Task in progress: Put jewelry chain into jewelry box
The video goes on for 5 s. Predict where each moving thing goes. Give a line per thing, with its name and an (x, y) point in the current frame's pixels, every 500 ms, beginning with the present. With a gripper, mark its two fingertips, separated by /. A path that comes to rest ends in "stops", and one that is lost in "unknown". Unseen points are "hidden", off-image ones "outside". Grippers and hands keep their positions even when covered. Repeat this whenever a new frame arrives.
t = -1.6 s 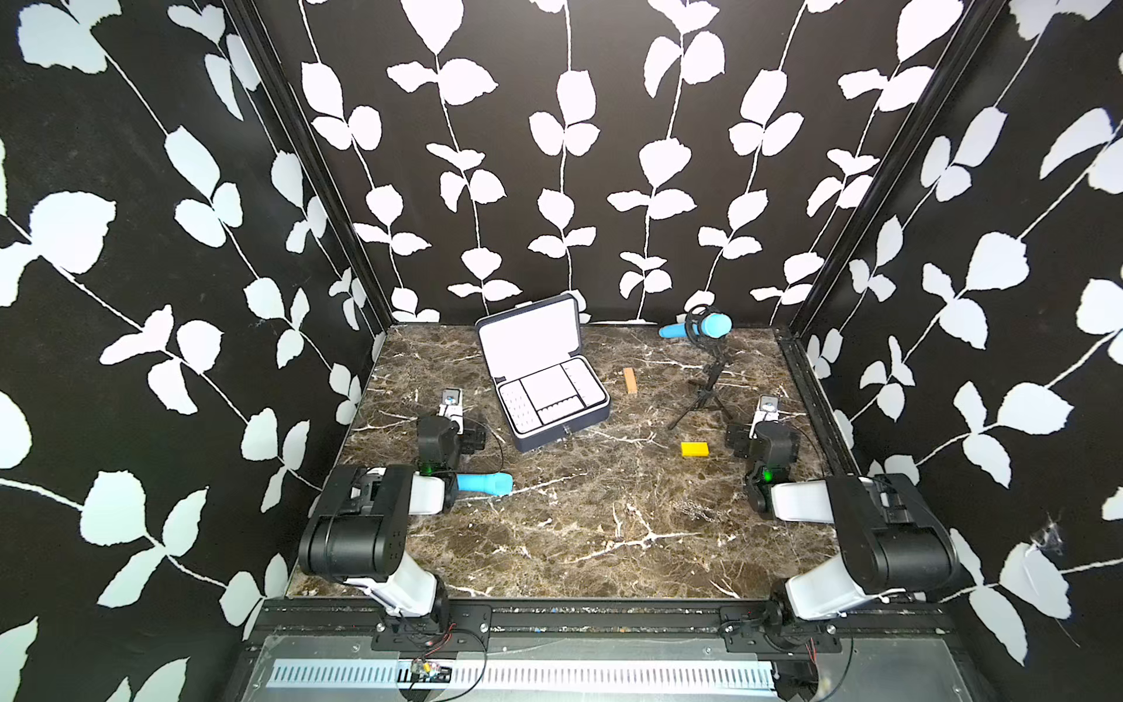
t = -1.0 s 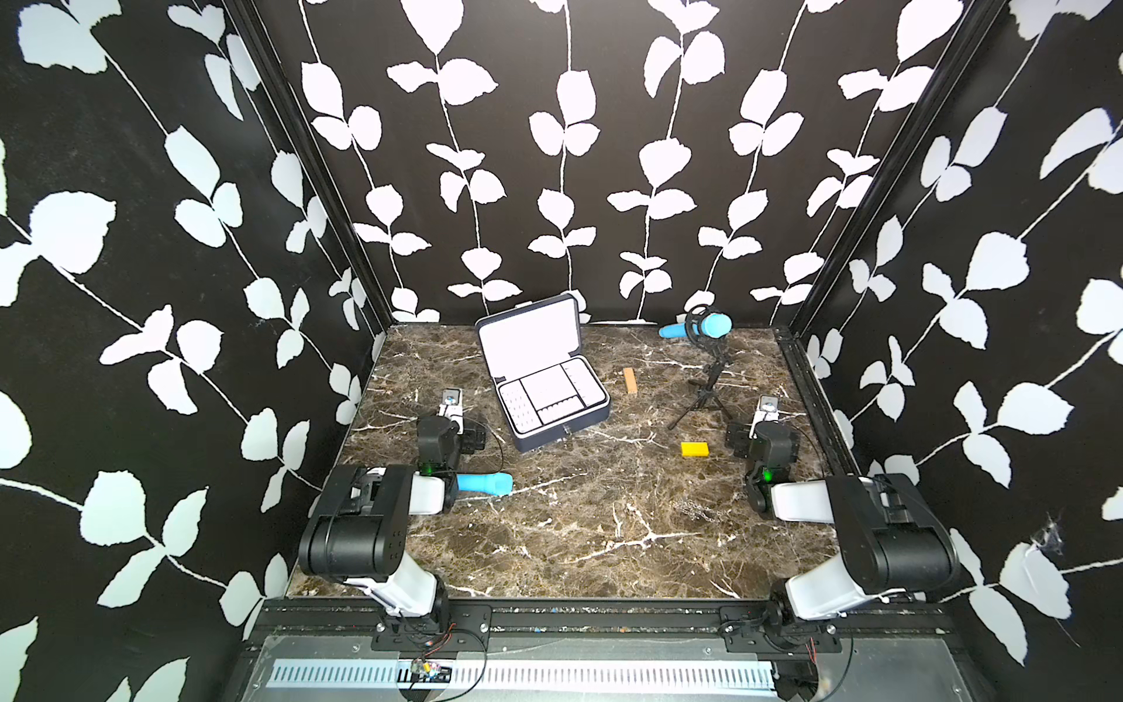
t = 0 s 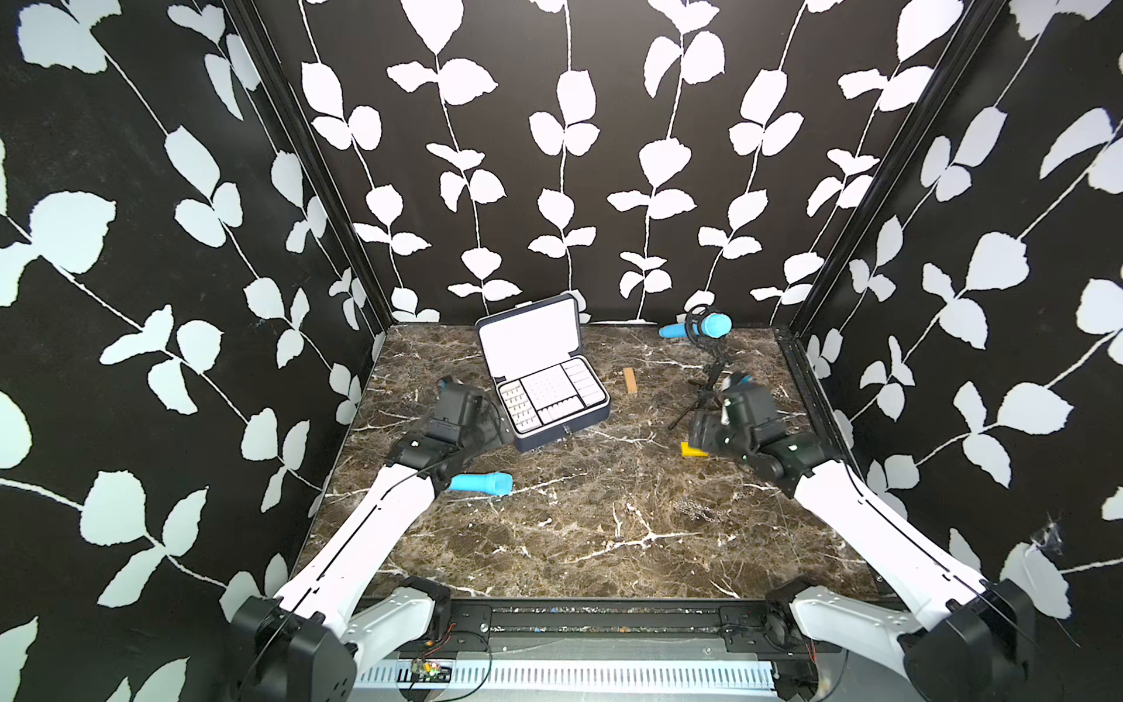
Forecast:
robot's left gripper: (462, 439)/(503, 421) (483, 475)/(526, 462) (491, 476)/(533, 464) (489, 476)/(531, 464) (490, 475)/(532, 464) (507, 471)/(549, 465) (506, 472)/(548, 465) (505, 473)/(547, 467) (511, 472)/(554, 469) (563, 437)/(603, 452) (557, 451)/(597, 464)
robot's right gripper: (693, 423)/(730, 430) (691, 508)/(706, 505) (687, 505)/(695, 504) (684, 505)/(688, 505) (689, 487)/(689, 487) (683, 504)/(698, 503) (680, 513)/(690, 511) (686, 508)/(686, 508) (687, 482)/(688, 482) (677, 443)/(678, 443) (669, 492)/(686, 490)

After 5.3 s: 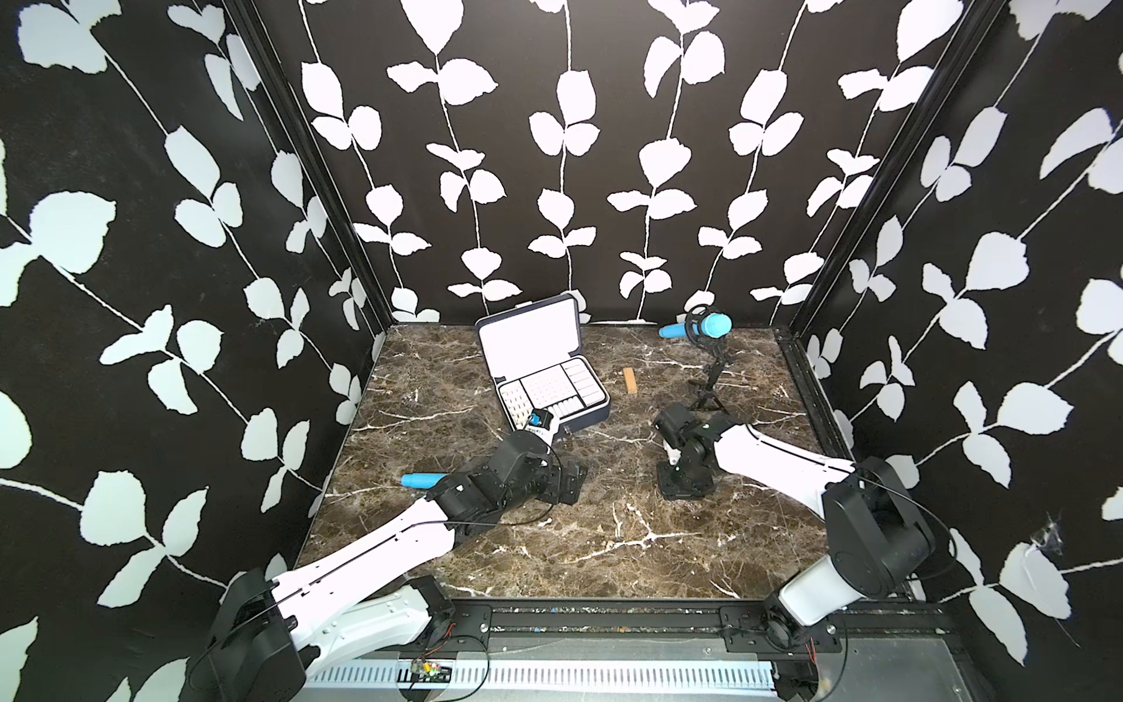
robot's left gripper: (545, 461)/(586, 471) (542, 466)/(583, 475) (540, 467)/(581, 476) (537, 467)/(579, 476) (567, 443)/(604, 459) (617, 455)/(639, 463) (634, 458)/(644, 461) (639, 458)/(643, 459) (639, 459)/(639, 459) (613, 444)/(614, 445) (568, 434)/(569, 434)
robot's right gripper: (665, 497)/(679, 497) (660, 490)/(671, 494) (665, 489)/(665, 490) (672, 481)/(673, 481) (658, 461)/(658, 461) (648, 461)/(648, 461) (645, 461)/(646, 461) (645, 461)/(645, 461) (640, 464)/(653, 458) (672, 455)/(700, 446) (623, 430)/(651, 426)

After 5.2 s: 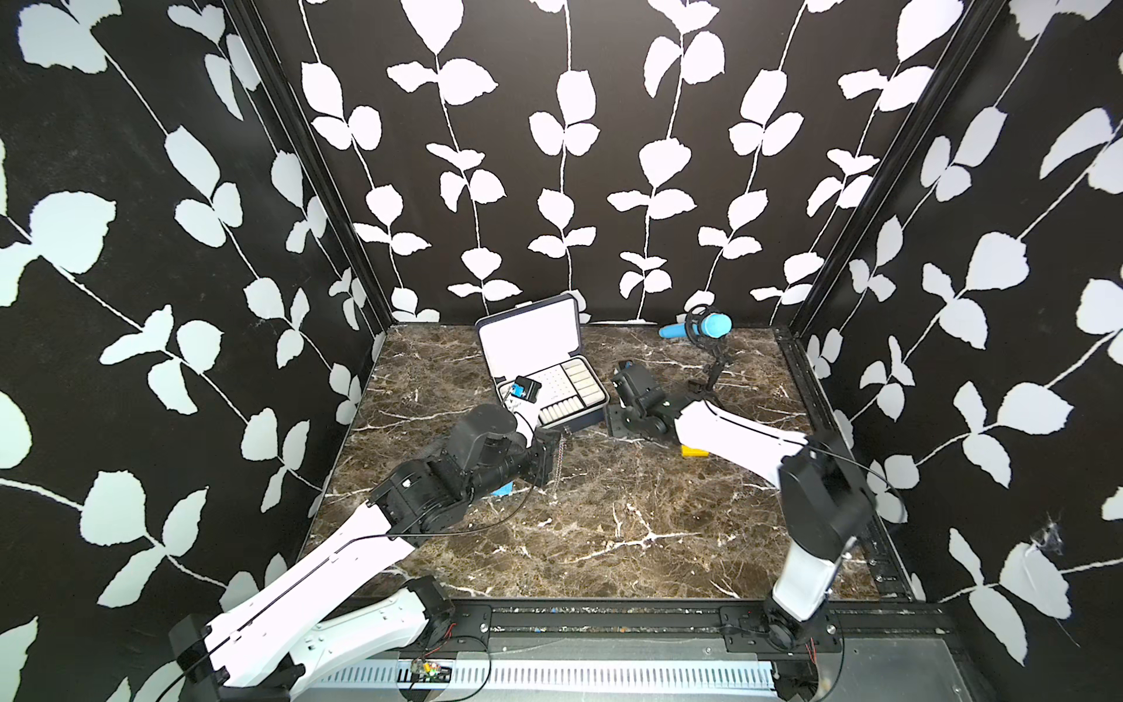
gray jewelry box with white lining: (542, 374) (542, 374) (548, 377) (579, 396) (602, 415) (613, 427) (616, 430) (616, 430) (616, 430) (613, 430) (602, 426)
robot's left gripper: (559, 436)/(559, 436) (547, 442)/(547, 442) (546, 442)/(547, 442) (541, 441)/(542, 442) (531, 442)/(532, 443) stops
robot's right gripper: (608, 418)/(635, 414) (598, 396)/(623, 394) (603, 407)/(625, 406) (631, 440)/(652, 439) (648, 470)/(666, 467) (656, 486)/(674, 483) (672, 466)/(700, 468) (658, 460)/(677, 464) (662, 461)/(668, 461) (658, 459)/(663, 459) (646, 455)/(666, 453)

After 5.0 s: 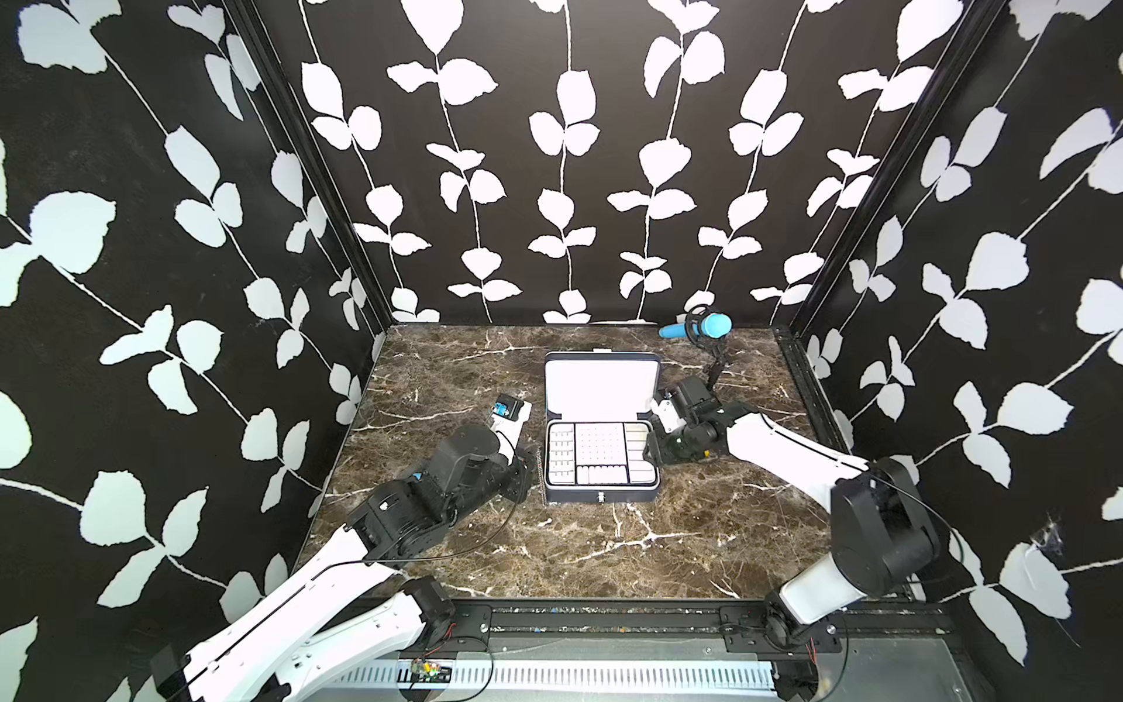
robot's right gripper: (645, 456)/(664, 454) (624, 400)/(643, 412) (597, 372)/(606, 394) (598, 362)/(604, 385) (595, 360)/(602, 384) (595, 360)/(599, 380) (595, 362)/(598, 378) (594, 365)/(597, 378) (594, 368)/(595, 377) (593, 368)/(599, 391) (618, 382)/(642, 386)

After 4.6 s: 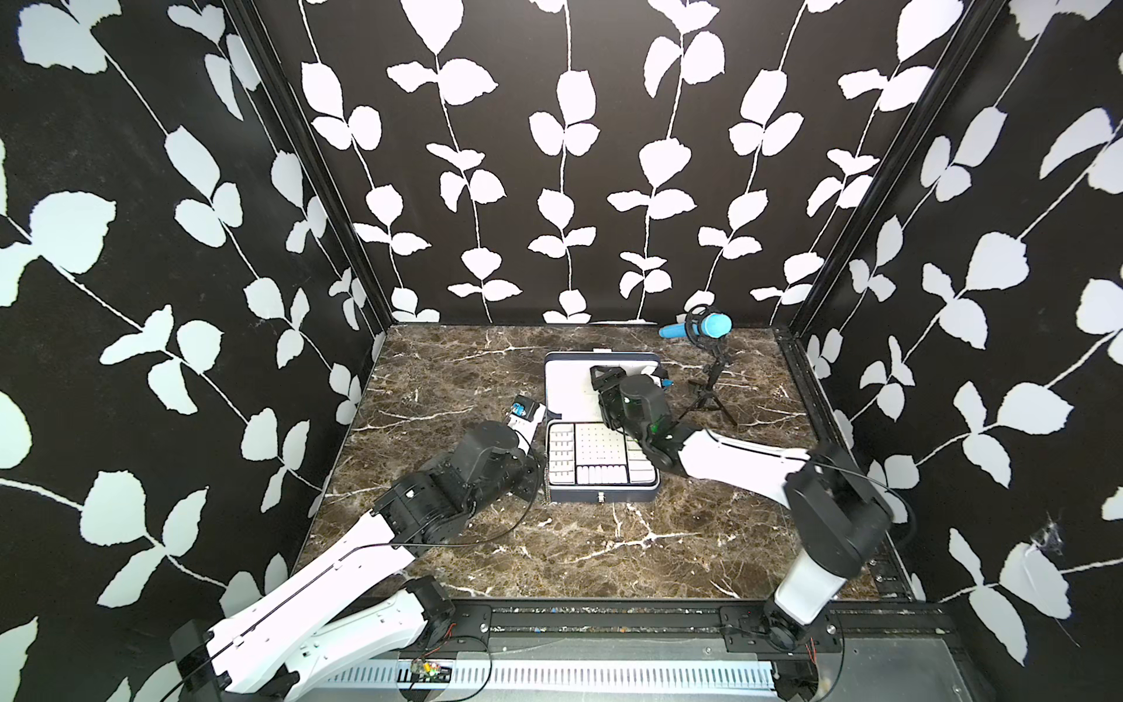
robot's left gripper: (542, 450)/(543, 450) (537, 439)/(538, 439) (540, 428)/(540, 429) (542, 427)/(543, 427) (542, 426)/(542, 427) (541, 427)/(542, 427) (536, 421)/(537, 421) (561, 373)/(562, 373) (583, 347)/(584, 347) (564, 360)/(565, 360) (565, 363)/(566, 363)
robot's right gripper: (594, 368)/(601, 392) (622, 400)/(649, 392) (577, 474)/(591, 447) (541, 475)/(555, 453) (540, 470)/(550, 455) (544, 464)/(545, 463) (559, 458)/(559, 457) (600, 404)/(600, 404) (606, 362)/(607, 362) stops

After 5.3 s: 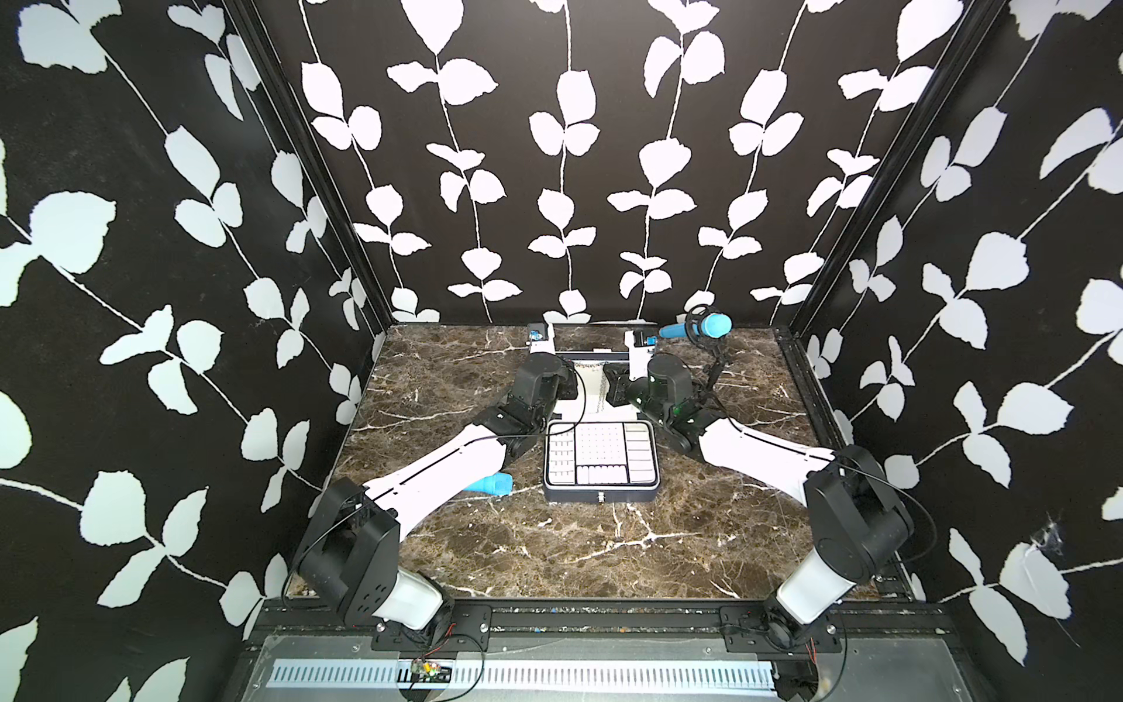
robot's left gripper: (561, 358)/(562, 358) (557, 358)/(558, 358) (556, 359)/(557, 359) (556, 368)/(557, 368) (558, 380)/(558, 380) (556, 389)/(557, 389) (562, 402)/(562, 402) (570, 399)/(571, 399) (573, 396)/(578, 396) (550, 400)/(571, 399) (524, 440)/(551, 440)
robot's right gripper: (605, 367)/(605, 366) (601, 370)/(601, 370) (600, 366)/(601, 366) (601, 369)/(601, 369) (599, 375)/(605, 375) (605, 380)/(622, 379) (635, 401)/(654, 397) (645, 405)/(666, 401) (649, 405)/(670, 401) (655, 404)/(683, 393) (632, 407)/(650, 376)

